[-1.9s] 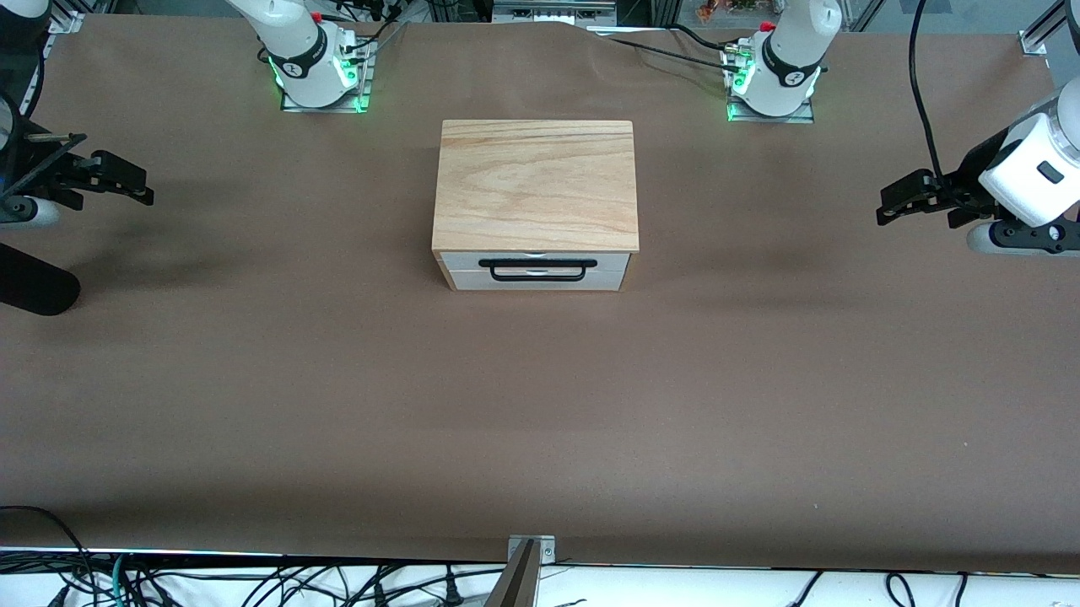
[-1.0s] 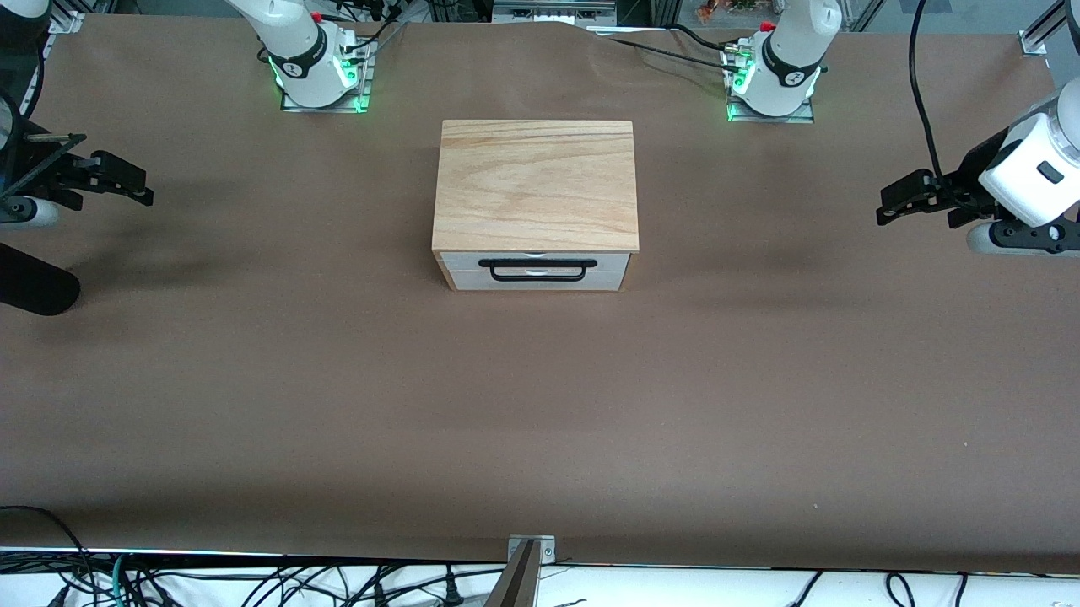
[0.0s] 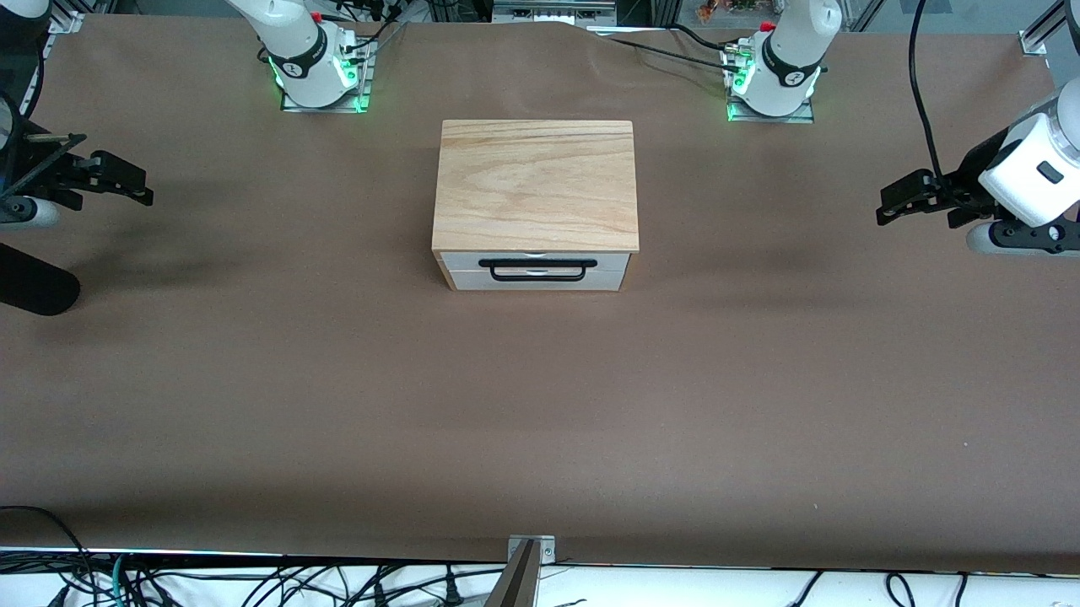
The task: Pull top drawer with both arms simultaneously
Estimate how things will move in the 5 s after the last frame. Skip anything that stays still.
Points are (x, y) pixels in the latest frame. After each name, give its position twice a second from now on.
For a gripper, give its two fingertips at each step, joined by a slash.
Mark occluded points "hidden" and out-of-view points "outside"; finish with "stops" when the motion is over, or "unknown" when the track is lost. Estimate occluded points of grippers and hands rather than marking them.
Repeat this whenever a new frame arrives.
robot's left gripper: (880, 218)/(946, 221) (880, 218)/(946, 221) (875, 221)/(940, 224) (819, 234)/(875, 240) (729, 257)/(768, 265) (649, 298)/(669, 311) (623, 289)/(630, 306) (582, 275)/(589, 293) (575, 277)/(578, 286) stops
robot's right gripper: (83, 203)/(147, 199) (83, 203)/(147, 199) (84, 203)/(148, 199) (114, 211)/(176, 205) (204, 228)/(249, 217) (331, 252)/(357, 242) (451, 272)/(470, 262) (491, 287)/(500, 271) (500, 278)/(505, 268) stops

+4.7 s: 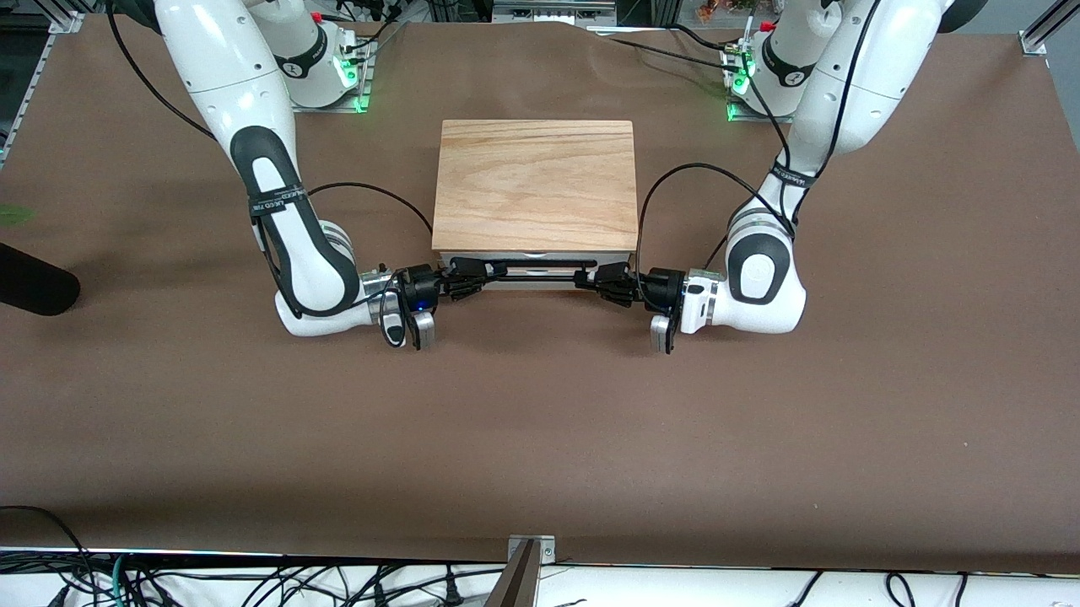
wooden top drawer with white front and black handle: (537, 204) (536, 223) (534, 242) (533, 261) (533, 288) (534, 295) (537, 303) stops
robot's left gripper: (574, 277)/(576, 281) (575, 278)/(576, 283) (575, 301)/(576, 305) (573, 344)/(574, 347) (572, 373)/(574, 376) (572, 378)/(574, 381) (582, 385)/(589, 395) (590, 394)/(599, 404) (670, 382)/(680, 400) (758, 358)/(786, 385) (868, 338)/(921, 372)
robot's right gripper: (503, 272)/(504, 268) (503, 274)/(504, 270) (502, 296)/(503, 292) (499, 335)/(499, 332) (497, 363)/(498, 360) (497, 369)/(499, 365) (488, 377)/(493, 361) (464, 374)/(477, 352) (383, 359)/(417, 334) (269, 327)/(318, 297) (109, 302)/(178, 291)

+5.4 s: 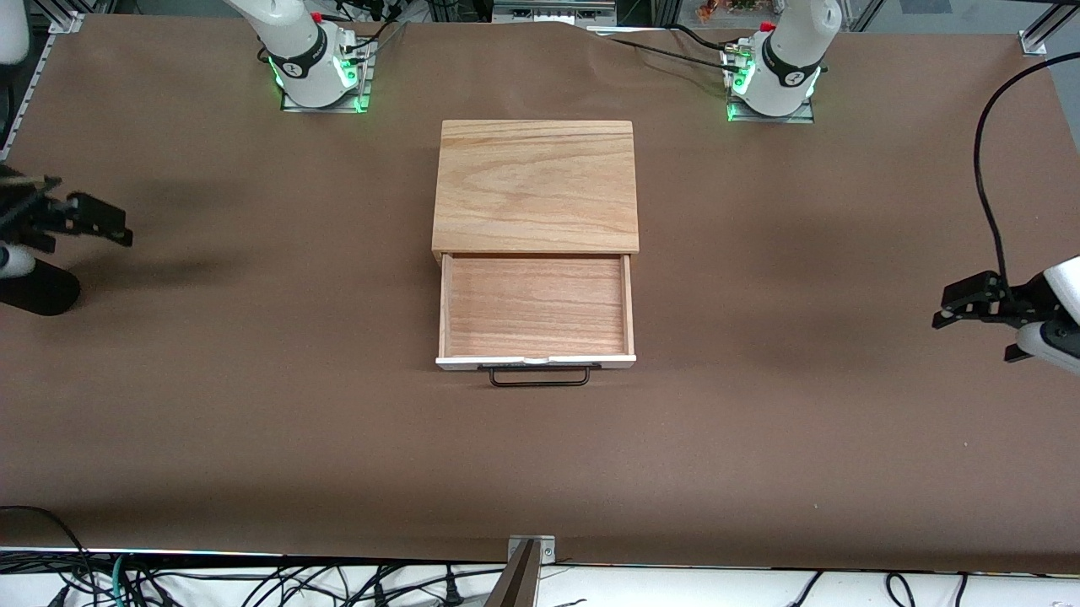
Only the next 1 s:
robot's left gripper: (938, 321)/(1005, 351) (949, 258)/(1014, 265) (918, 244)/(981, 249)
robot's right gripper: (57, 242)/(127, 237) (81, 200)/(145, 195) (81, 203)/(148, 197)

